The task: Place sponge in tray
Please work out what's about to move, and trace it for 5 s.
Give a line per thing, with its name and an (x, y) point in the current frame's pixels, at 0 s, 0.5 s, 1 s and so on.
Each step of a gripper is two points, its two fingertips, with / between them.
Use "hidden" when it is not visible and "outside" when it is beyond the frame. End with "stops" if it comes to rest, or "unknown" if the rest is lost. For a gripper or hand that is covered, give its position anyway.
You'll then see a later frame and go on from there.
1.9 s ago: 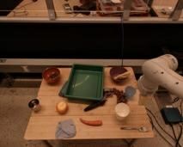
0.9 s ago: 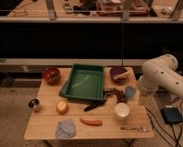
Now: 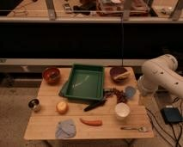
robot's right gripper: (139, 104)/(135, 87) (131, 95)/(125, 78) (109, 84)/(101, 66) (86, 81)/(76, 64) (70, 83)/(60, 67) (73, 84)/(63, 68) (71, 85)/(60, 69) (52, 85)/(39, 71) (49, 92)/(38, 81) (51, 93)/(40, 82) (49, 100)/(38, 89)

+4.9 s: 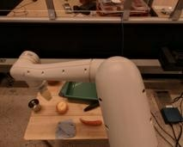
robot's right gripper: (48, 99)/(38, 88) (53, 101)/(44, 90) (61, 96)/(53, 86) (62, 96)/(54, 85) (59, 98)/(51, 87) (59, 98)/(51, 87) (59, 98)/(51, 87) (60, 98)/(52, 87) (60, 98)/(52, 87) (61, 97)/(55, 89) (59, 92)/(58, 91)

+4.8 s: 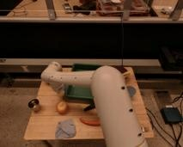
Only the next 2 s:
dark gray sponge: (65, 89) (67, 84) hidden hidden (86, 90)
robot's right gripper: (60, 95)/(58, 91) (59, 88)/(58, 88) (64, 79)/(64, 78) (75, 80)/(74, 79) (83, 90)/(82, 85)

